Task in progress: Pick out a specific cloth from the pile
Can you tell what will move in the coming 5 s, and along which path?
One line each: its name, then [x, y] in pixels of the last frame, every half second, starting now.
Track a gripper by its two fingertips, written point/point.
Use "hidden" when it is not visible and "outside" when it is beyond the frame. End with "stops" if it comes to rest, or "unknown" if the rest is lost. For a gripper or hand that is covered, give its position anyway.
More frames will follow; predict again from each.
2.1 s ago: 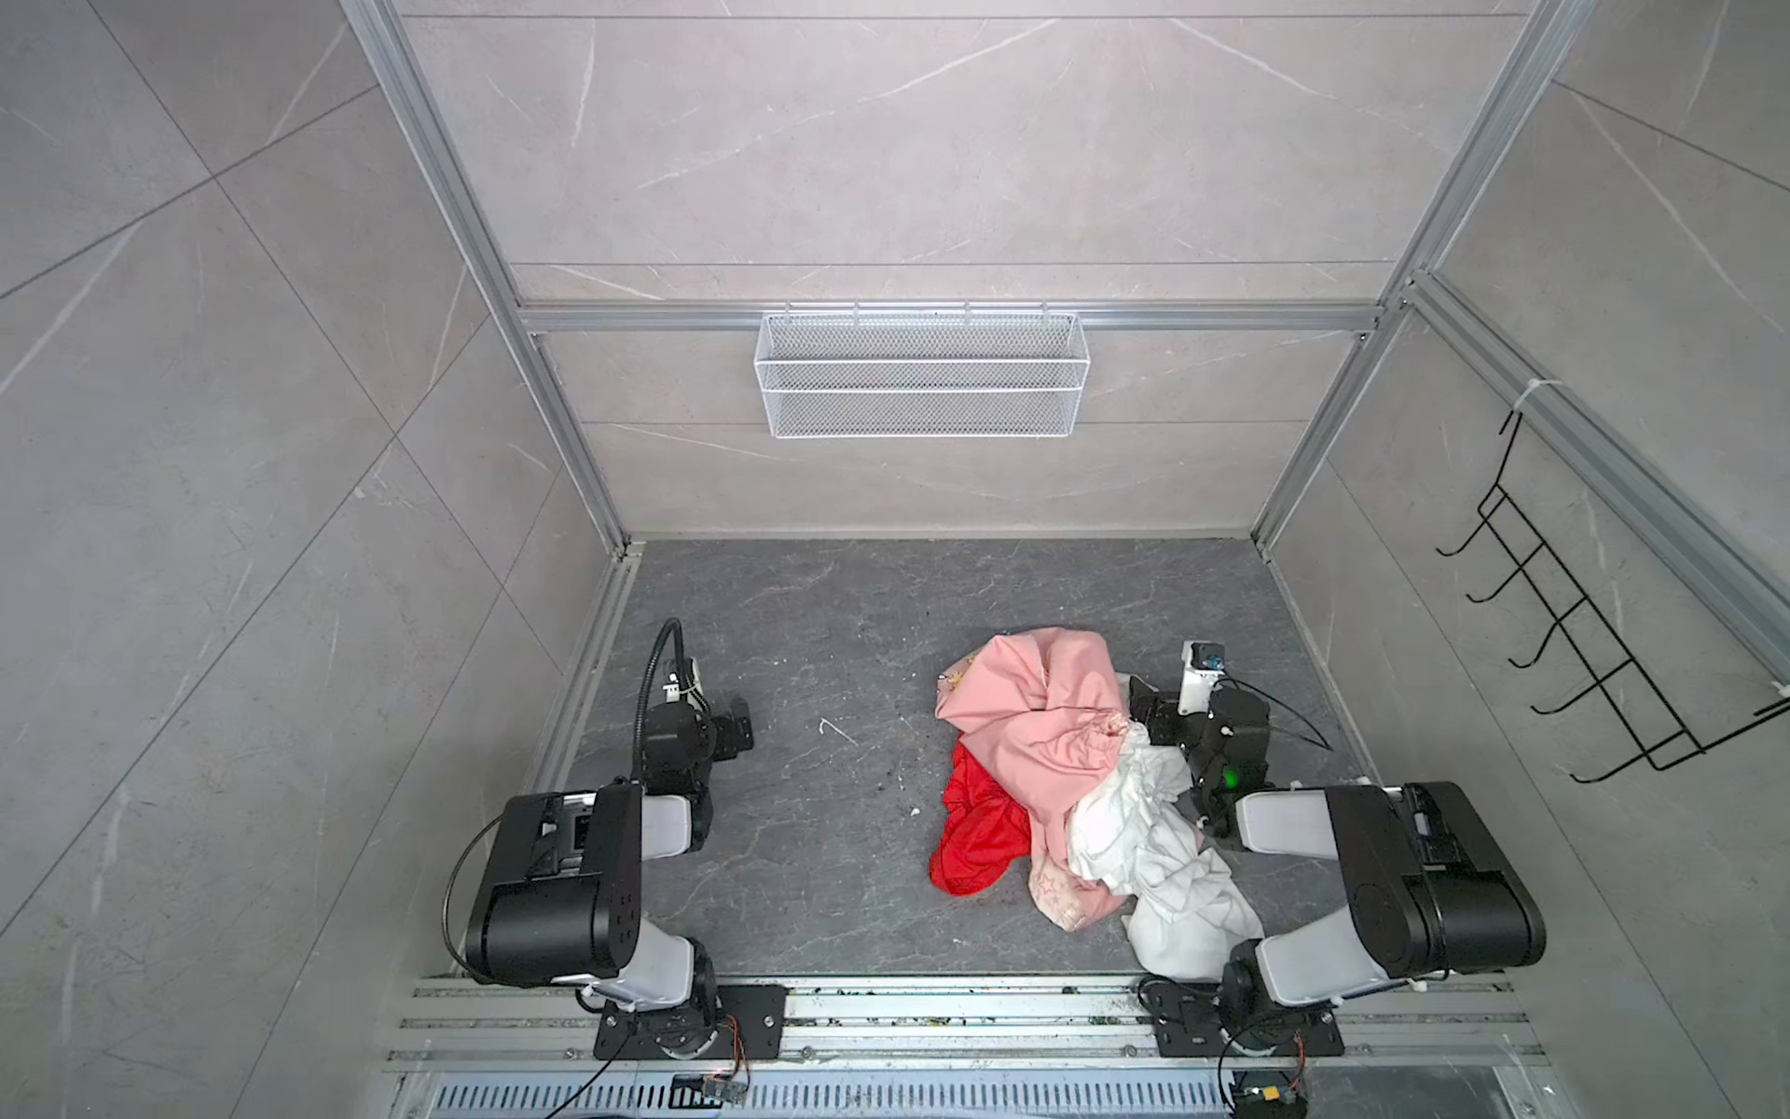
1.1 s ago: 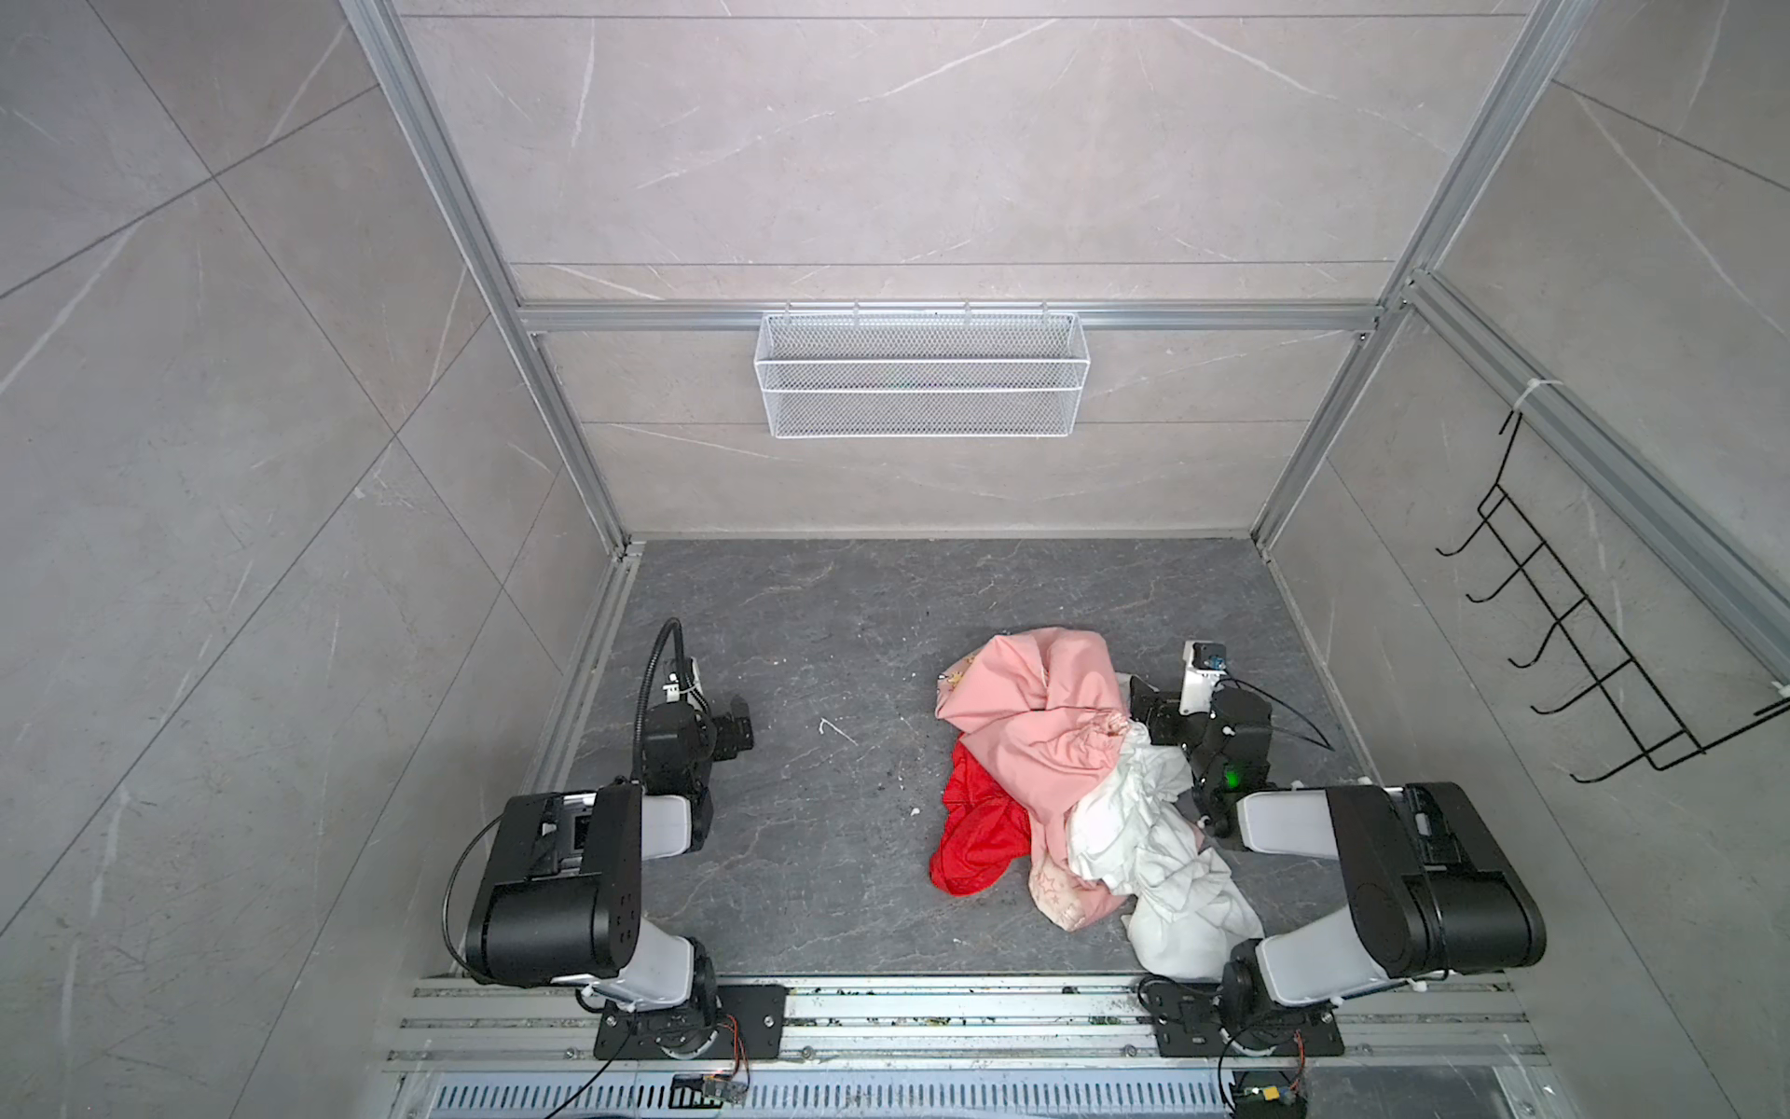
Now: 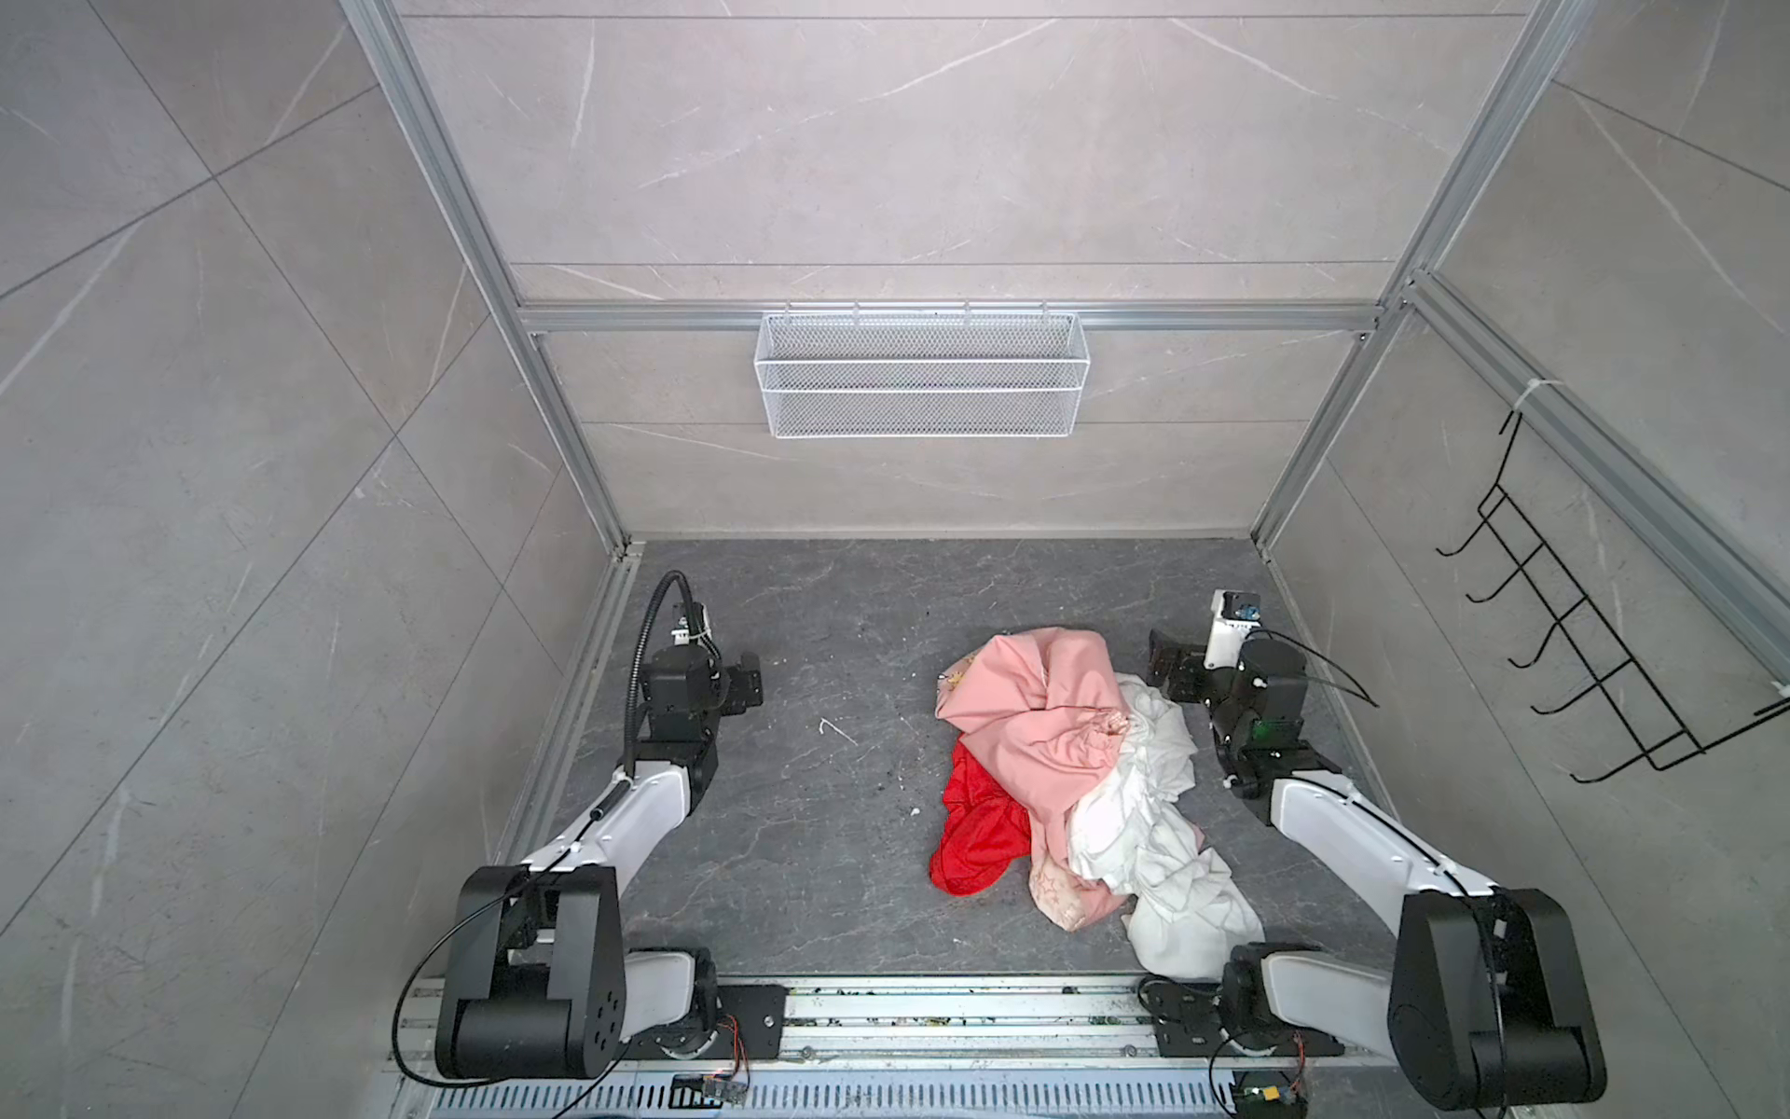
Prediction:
left gripper: [761, 688]/[758, 657] [831, 693]/[826, 663] [895, 738]/[893, 711] [922, 777]/[919, 752] [946, 808]/[944, 780] [960, 835]/[957, 807] [967, 849]/[964, 821] [965, 847]/[965, 831] [964, 836]/[964, 830] [972, 816]/[972, 811] [983, 787]/[983, 781]
right gripper: [1147, 663]/[1152, 632] [1121, 657]/[1130, 630] [1071, 701]/[1088, 676] [1046, 731]/[1064, 707] [1015, 749]/[1038, 730] stops

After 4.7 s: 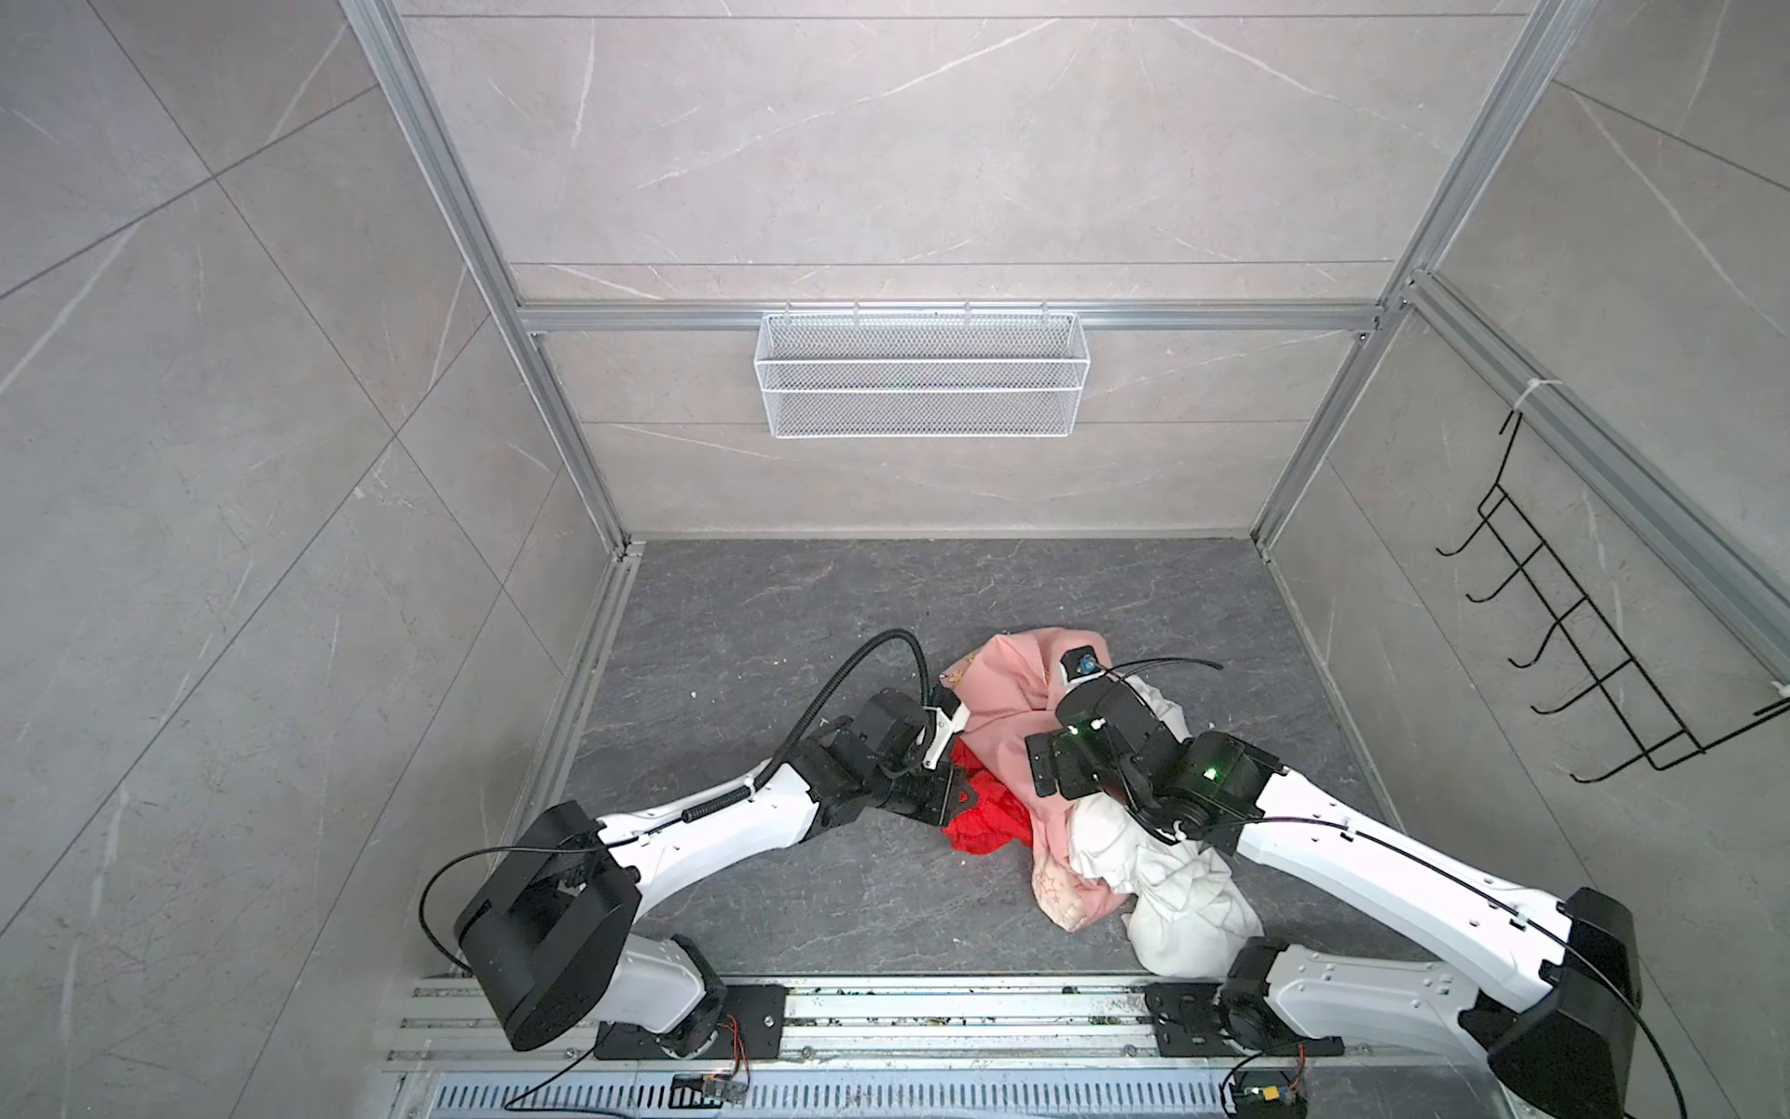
red cloth: [987, 803] [993, 794] [993, 788] [993, 782] [995, 781] [996, 772] [994, 766] [990, 760] [981, 756] [973, 752] [967, 748]
left gripper: [979, 800]/[979, 794] [987, 775]/[987, 769] [987, 759]/[987, 753] [983, 750]/[983, 745] [979, 743]/[979, 737] [979, 723]/[979, 718] [973, 713]/[973, 708] [969, 697]/[969, 692] [963, 681]/[961, 674] [959, 665]/[957, 657] [958, 652]/[955, 644]

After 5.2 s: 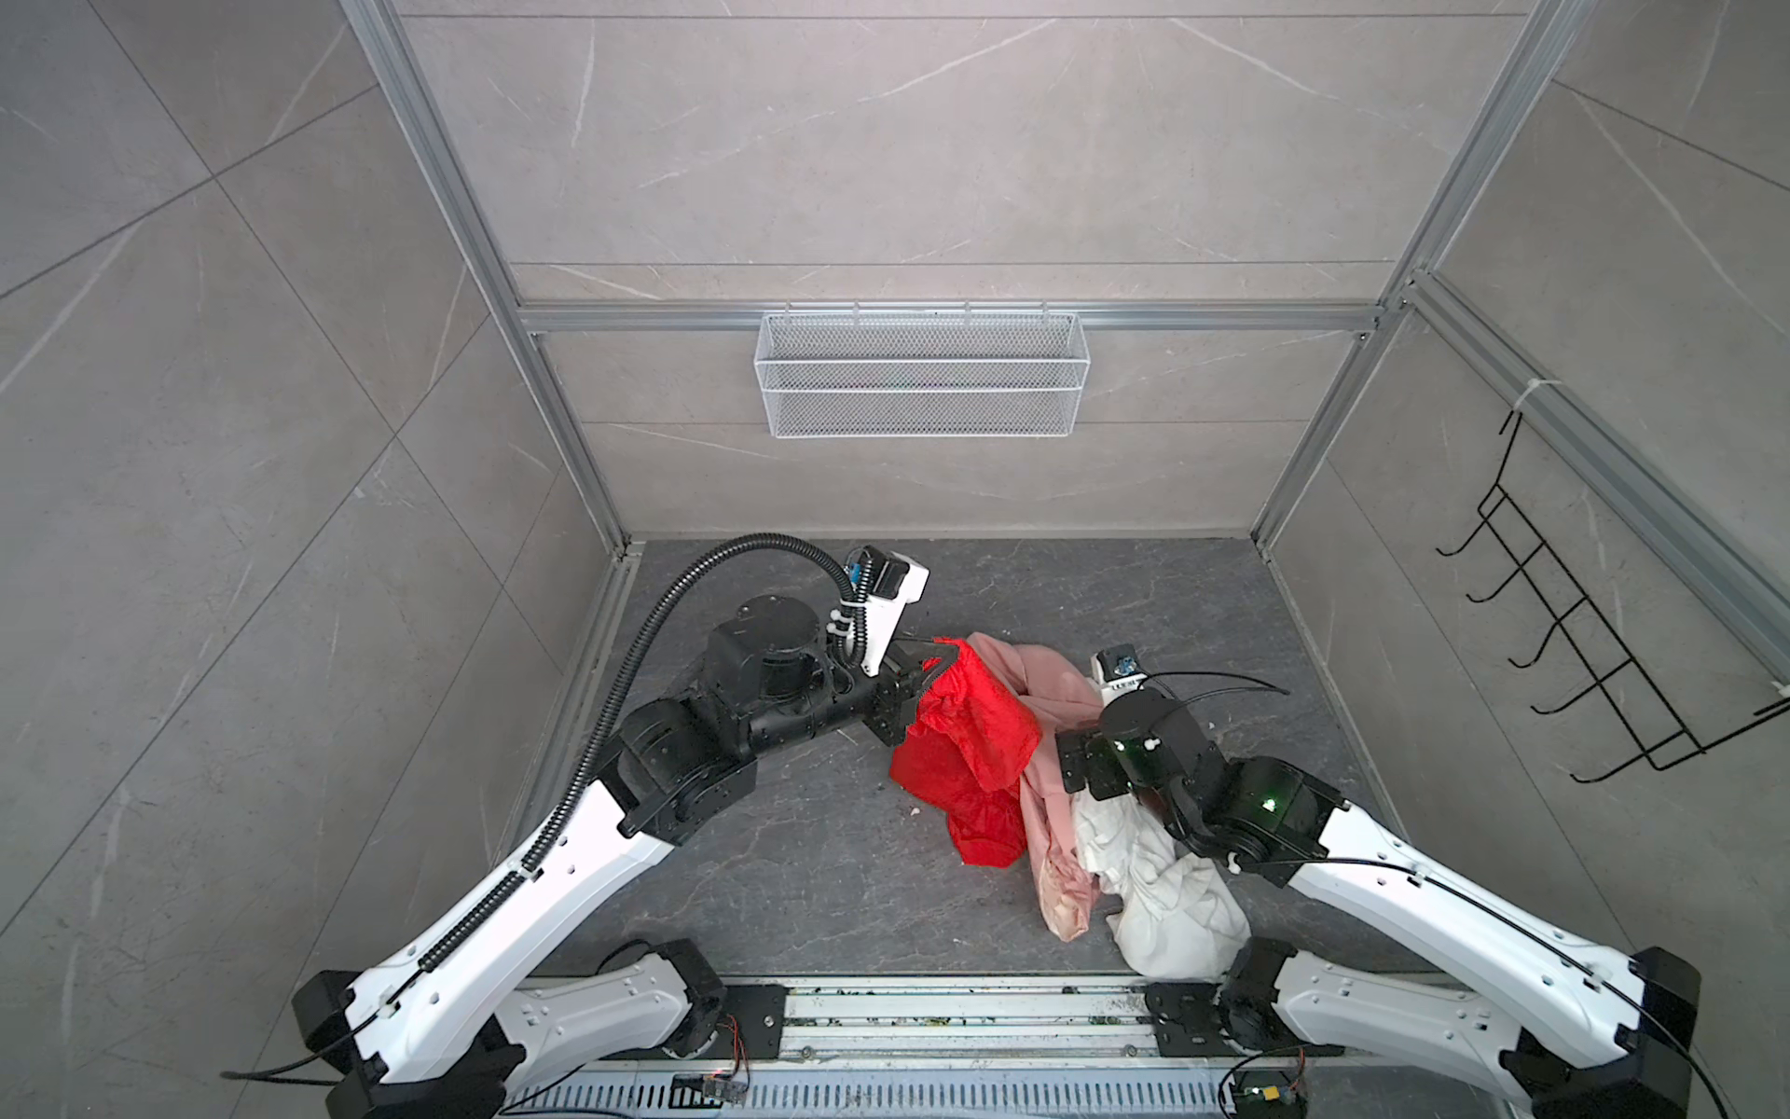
red cloth: [965, 747] [957, 747] [948, 747] [945, 747] [943, 747] [939, 747] [934, 748] [922, 746] [923, 738] [934, 726] [929, 704]
left gripper: [957, 649]/[954, 641] [951, 646]/[948, 638] [945, 643]/[943, 635] [943, 643]/[940, 635] [943, 641]/[940, 632] [939, 641]/[936, 632] [935, 638]/[933, 629] [925, 623]/[922, 615] [908, 609]/[904, 603] [890, 600]/[884, 595] [865, 596]/[859, 590]
right gripper: [1054, 741]/[1074, 727] [1018, 783]/[1060, 764] [979, 797]/[1018, 764] [959, 792]/[1004, 761] [979, 792]/[1001, 767] [991, 783]/[998, 772] [994, 777]/[1000, 769] [998, 762]/[1004, 754] [1002, 745]/[1008, 737] [1005, 717]/[1011, 708] [981, 678]/[987, 670]

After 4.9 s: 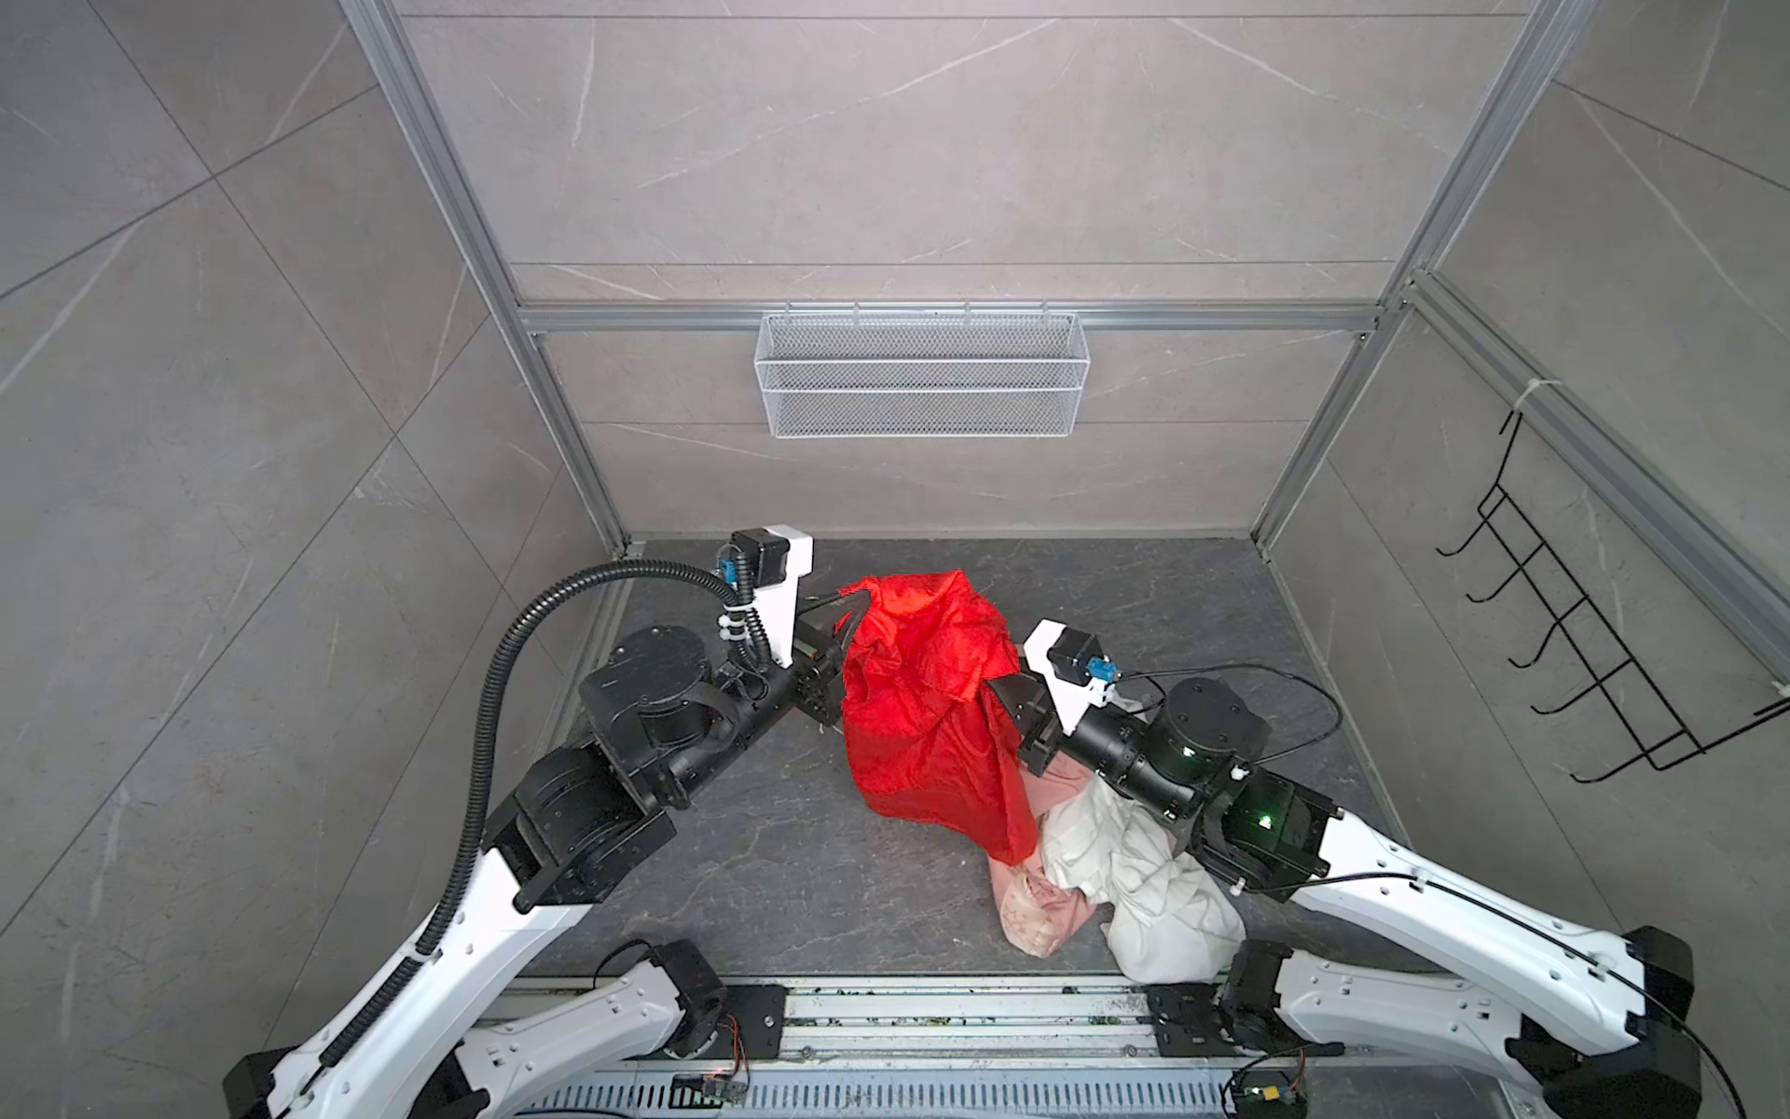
red cloth: [931, 708] [917, 688] [923, 674] [915, 657] [899, 621] [889, 591] [889, 585] [883, 585] [879, 592] [887, 594] [898, 600]
left gripper: [870, 596]/[864, 590] [847, 599]/[839, 590] [833, 641]/[814, 629] [833, 666]/[808, 657] [838, 682]/[804, 673] [841, 693]/[806, 691] [889, 632]/[853, 621] [889, 607]/[851, 596] [861, 614]/[826, 610] [883, 597]/[846, 588] [893, 558]/[865, 550]
right gripper: [987, 685]/[993, 677] [957, 646]/[962, 641] [934, 601]/[940, 596] [909, 565]/[915, 559] [905, 523]/[911, 518] [896, 492]/[901, 487] [884, 487]/[889, 481] stops

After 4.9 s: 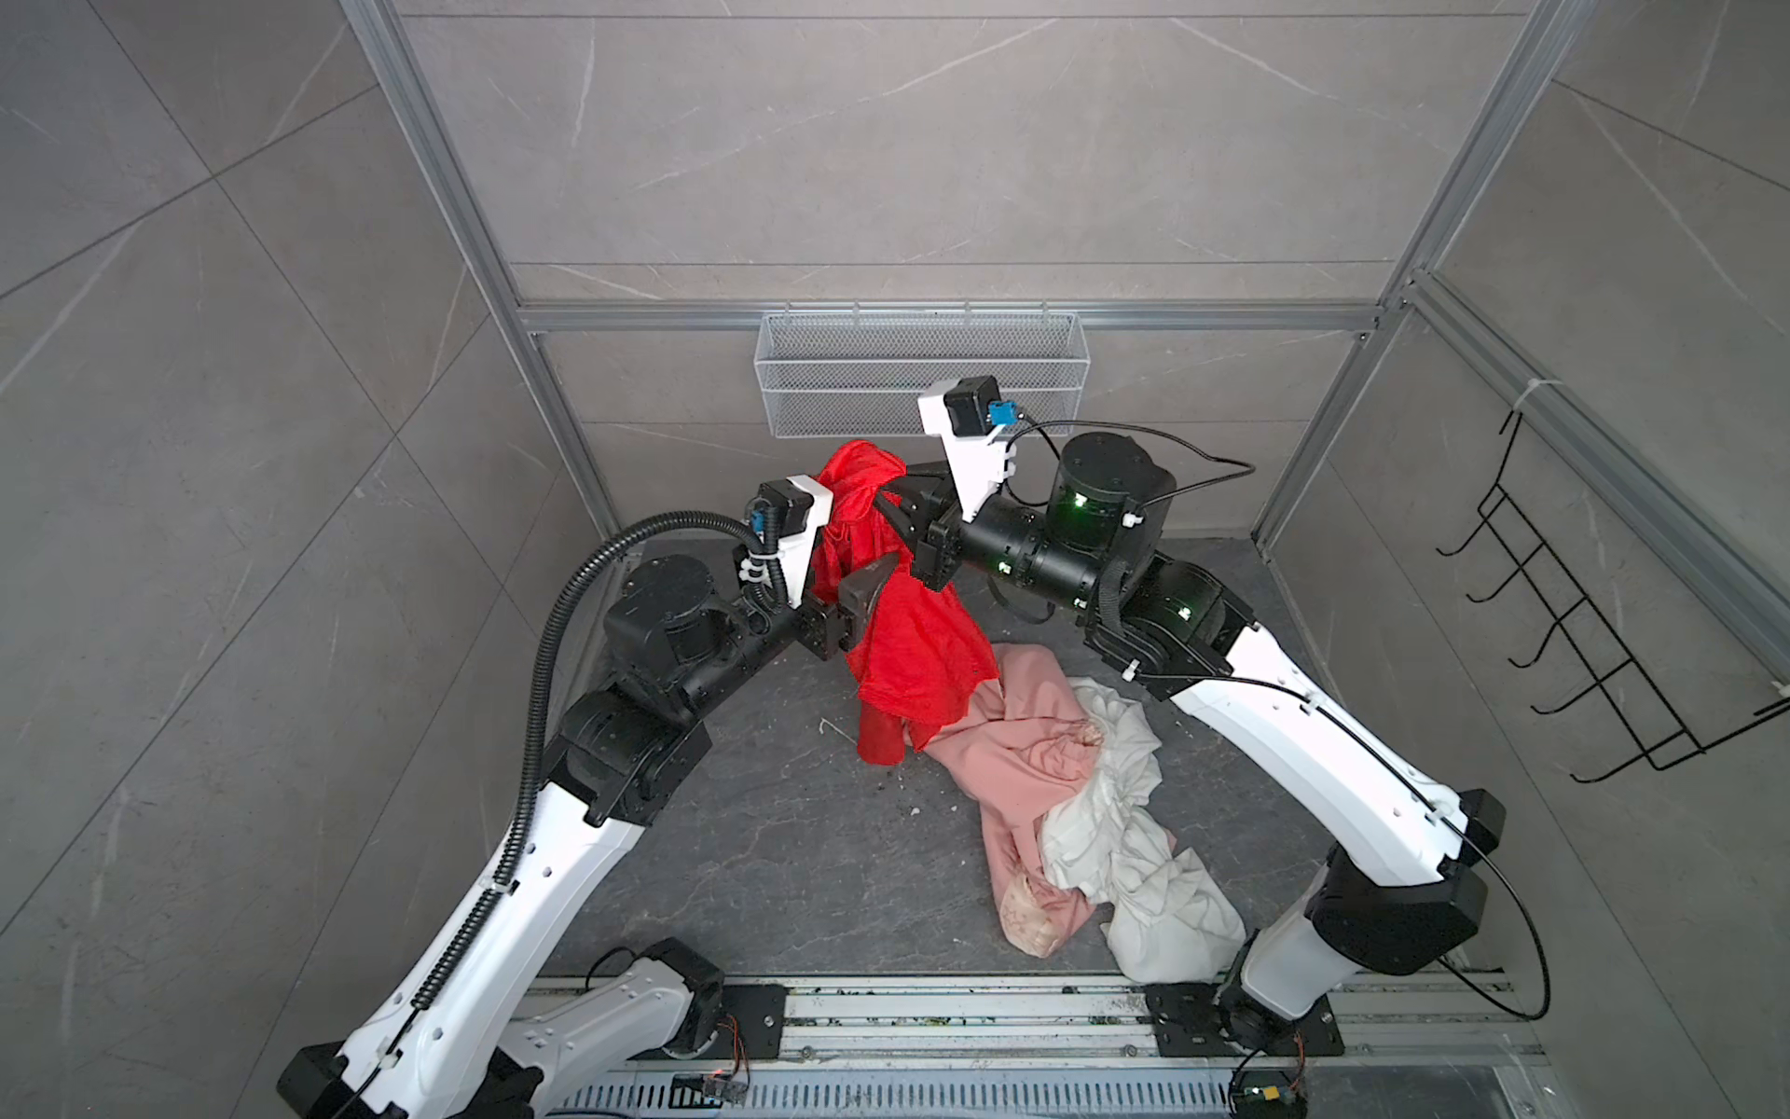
red cloth: [898, 599] [901, 603] [900, 606] [873, 599] [838, 571] [801, 533] [773, 492] [772, 491] [775, 551] [775, 585] [775, 604]
left gripper: [895, 559]/[864, 551] [886, 550]/[867, 545] [874, 542]/[866, 539] [842, 526]/[833, 523] [806, 493]/[798, 490] [769, 456]/[761, 453] [742, 423]/[734, 420] [741, 428]/[732, 425] [753, 501]/[745, 498] [757, 535]/[749, 533] [753, 544]/[745, 542]
right gripper: [875, 495]/[881, 487] [874, 497]/[883, 485] [867, 498]/[885, 479] [859, 509]/[906, 467] [887, 520]/[939, 478] [916, 531]/[971, 490] [946, 527]/[999, 495] [955, 522]/[1007, 496] [956, 534]/[1006, 507] [968, 535]/[1018, 507] [971, 539]/[1021, 509]

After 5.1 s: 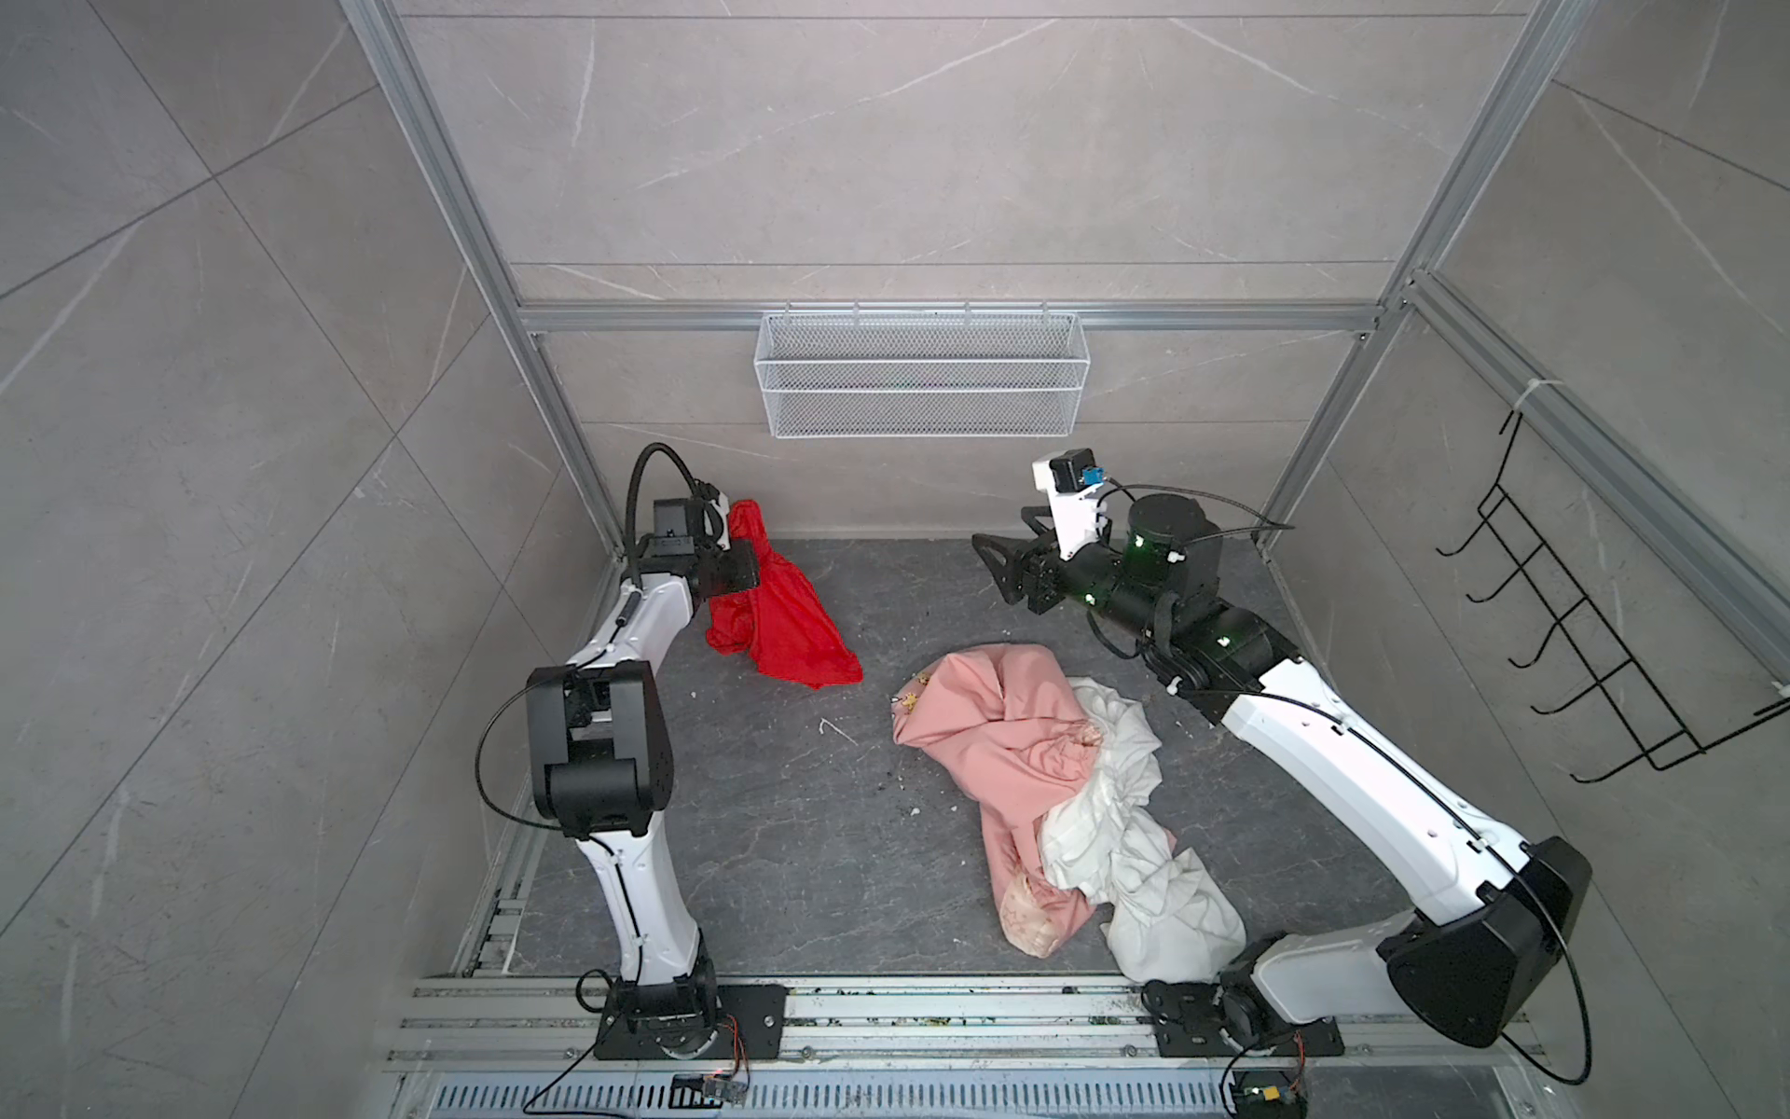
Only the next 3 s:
red cloth: [775, 607] [785, 628] [807, 641] stops
left gripper: [752, 546]/[744, 543] [759, 562]/[752, 557] [785, 572]/[779, 566] [808, 583]/[801, 564] [792, 568]/[786, 534] [744, 669]/[738, 635] [749, 723]/[743, 692]
right gripper: [971, 540]/[1021, 509] [971, 561]/[1021, 536] [971, 568]/[1021, 546] [982, 570]/[1030, 549] [1141, 621]/[1141, 590] [1169, 739]/[1180, 705] [1134, 721]/[1148, 688]

